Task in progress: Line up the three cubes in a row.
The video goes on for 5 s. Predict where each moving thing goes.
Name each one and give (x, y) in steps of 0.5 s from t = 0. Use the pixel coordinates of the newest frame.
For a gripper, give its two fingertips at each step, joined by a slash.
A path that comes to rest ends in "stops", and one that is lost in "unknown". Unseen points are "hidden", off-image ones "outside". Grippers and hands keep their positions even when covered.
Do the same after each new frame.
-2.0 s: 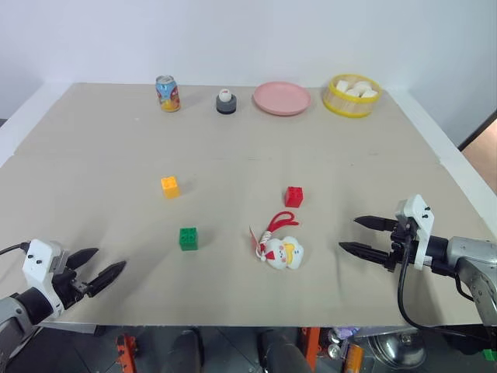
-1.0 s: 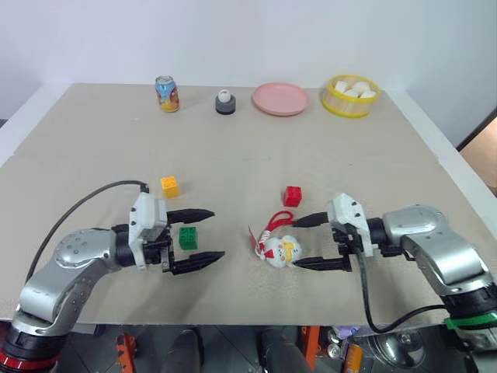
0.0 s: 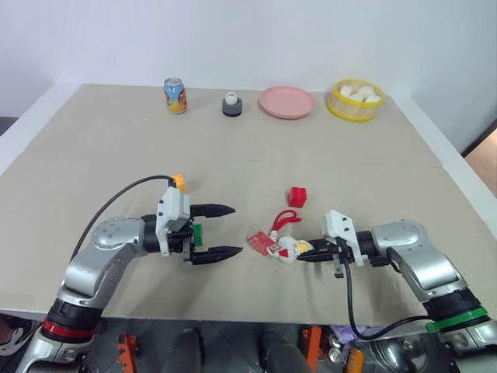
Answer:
white plush chicken keychain with red strap: (283, 242) (400, 180) (377, 170) (374, 173) (370, 176) stops
left gripper: (236, 211)/(243, 249) (255, 199)/(261, 235) (262, 198)/(269, 235) (250, 197)/(256, 233) (237, 195)/(244, 231) (239, 196)/(248, 231) (242, 196)/(252, 230) (245, 196)/(256, 230) stops
right gripper: (301, 244)/(296, 258) (423, 176)/(418, 183) (385, 171)/(377, 180) (370, 183)/(356, 195) (356, 194)/(335, 210) (332, 204)/(312, 220) (313, 204)/(292, 216) (297, 203)/(274, 214) (297, 198)/(274, 207) stops

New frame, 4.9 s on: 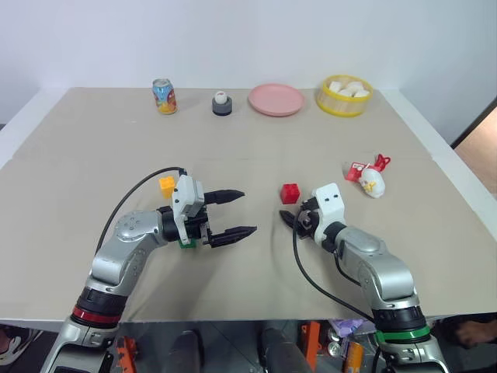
red cube: (292, 195) (292, 195) (292, 191) (298, 218) (283, 227) (280, 234) (283, 235) stops
left gripper: (245, 194)/(257, 228) (245, 191)/(258, 225) (241, 195)/(253, 229) (231, 208)/(234, 249) (224, 216)/(225, 262) (220, 216)/(222, 262) (218, 215)/(222, 260) (217, 213)/(222, 257) (219, 211)/(224, 255) (192, 214)/(203, 254) (166, 217)/(181, 253)
right gripper: (301, 203)/(279, 211) (295, 191)/(273, 200) (298, 190)/(283, 198) (301, 215)/(292, 230) (286, 222)/(278, 239) (283, 227)/(276, 246) (286, 228)/(280, 247) (285, 222)/(283, 252) (299, 216)/(302, 246) (291, 188)/(290, 217) (282, 160)/(279, 189)

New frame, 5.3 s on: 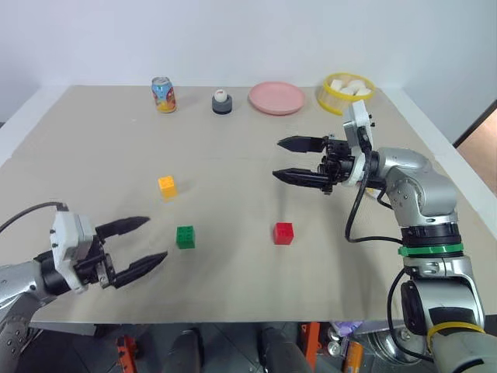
green cube: (187, 238) (187, 238) (187, 238) (187, 238) (187, 236) (204, 236) (235, 240) (238, 235) stops
left gripper: (150, 218)/(168, 253) (163, 228)/(173, 262) (178, 229)/(184, 260) (186, 224)/(192, 255) (185, 228)/(191, 254) (202, 232)/(209, 247) (233, 234)/(238, 251) (235, 229)/(240, 246) (234, 225)/(239, 243) (222, 219)/(226, 243) (211, 213)/(213, 243)
right gripper: (277, 143)/(272, 173) (271, 169)/(271, 207) (270, 188)/(273, 231) (274, 187)/(275, 230) (274, 184)/(275, 228) (274, 183)/(275, 226) (283, 187)/(282, 228) (302, 199)/(300, 238) (312, 207)/(310, 242) (312, 203)/(310, 238) (312, 199)/(310, 234)

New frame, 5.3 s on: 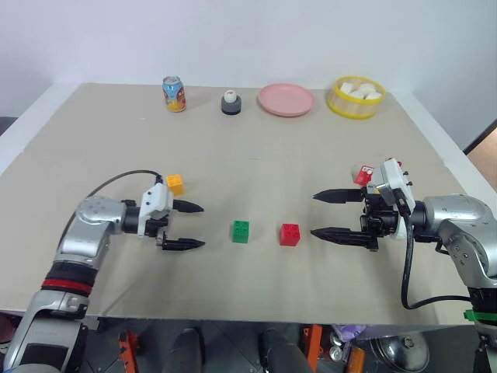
yellow cube: (170, 186) (170, 186) (170, 186) (170, 186) (177, 183) (184, 200) (192, 221) (197, 225) (194, 231) (194, 229) (195, 225)
left gripper: (204, 210)/(206, 243) (150, 200)/(174, 218) (138, 190)/(165, 203) (164, 186)/(184, 202) (169, 177)/(190, 191) (180, 195)/(197, 209) (191, 217)/(203, 232) (197, 218)/(208, 236) (196, 225)/(204, 243) (195, 223)/(204, 241) (196, 220)/(205, 238)
right gripper: (312, 197)/(310, 232) (292, 166)/(286, 204) (280, 169)/(276, 207) (278, 171)/(275, 211) (281, 169)/(276, 211) (282, 169)/(277, 210) (283, 169)/(279, 209) (288, 170)/(283, 211) (293, 169)/(287, 211) stops

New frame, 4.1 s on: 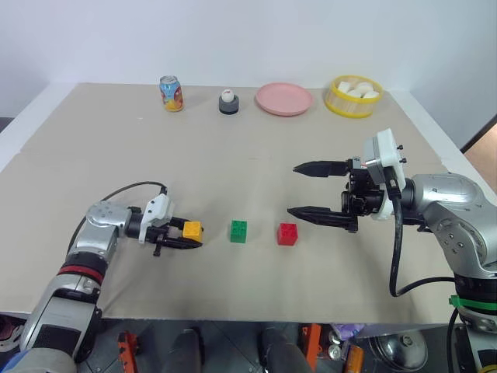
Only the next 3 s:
left gripper: (194, 225)/(203, 244) (195, 222)/(204, 241) (195, 220)/(203, 239) (189, 218)/(193, 242) (183, 217)/(183, 246) (142, 207)/(152, 230) (84, 184)/(119, 182)
right gripper: (293, 169)/(287, 211) (292, 169)/(287, 210) (292, 168)/(287, 209) (293, 166)/(288, 207) (294, 164)/(289, 205) (309, 167)/(297, 199) (346, 184)/(320, 198)

